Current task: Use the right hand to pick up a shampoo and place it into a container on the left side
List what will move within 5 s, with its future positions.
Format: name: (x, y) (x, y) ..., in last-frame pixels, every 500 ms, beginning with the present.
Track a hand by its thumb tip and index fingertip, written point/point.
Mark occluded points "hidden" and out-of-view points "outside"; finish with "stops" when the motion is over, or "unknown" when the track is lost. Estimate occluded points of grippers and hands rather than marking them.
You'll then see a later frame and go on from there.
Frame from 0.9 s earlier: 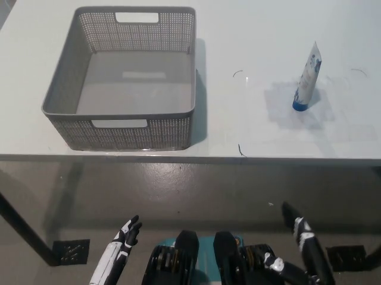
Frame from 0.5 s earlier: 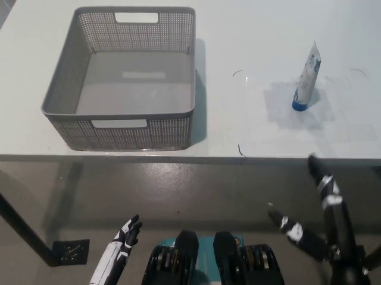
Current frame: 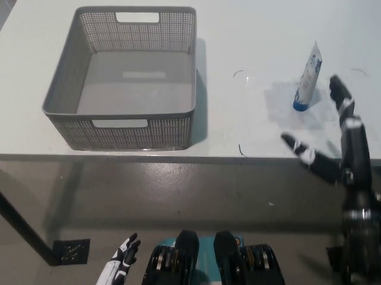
white shampoo tube with blue cap: (307, 81) (307, 81) (307, 81) (307, 81) (308, 80) (308, 79) (308, 80) (322, 91) (330, 91) (323, 36) (257, 6)
left robot hand: (136, 234)/(140, 240) (136, 234)/(141, 240) (136, 233)/(141, 240) (136, 233)/(141, 240) (137, 232)/(141, 239) (138, 231)/(142, 238) (140, 229)/(144, 235) (141, 224)/(144, 232) (141, 222)/(144, 229) stops
right robot hand: (282, 135)/(335, 75) (285, 92)/(332, 48) (290, 85)/(333, 50) (291, 79)/(330, 52) (285, 78)/(323, 56) (276, 83)/(316, 64) (282, 82)/(309, 66) (305, 82)/(304, 70) (314, 79)/(314, 66) (308, 24)/(309, 13) (246, 2)/(247, 0)

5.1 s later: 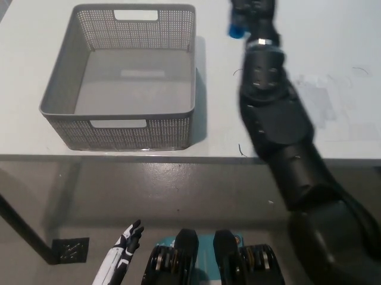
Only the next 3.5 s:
white shampoo tube with blue cap: (241, 2) (168, 30) (145, 71) (146, 93) (135, 88) stops
left robot hand: (140, 220)/(143, 227) (148, 222)/(151, 229) (152, 220)/(156, 227) (155, 217)/(159, 225) (156, 216)/(159, 224) (155, 218)/(158, 225) (153, 220)/(156, 227) (146, 219)/(149, 226)
right robot hand: (232, 0)/(232, 0) (152, 22)/(148, 5) (116, 36)/(123, 12) (100, 41)/(130, 13) (120, 13)/(166, 0) (201, 33)/(258, 21) (267, 159)/(313, 123) (287, 229)/(325, 190)

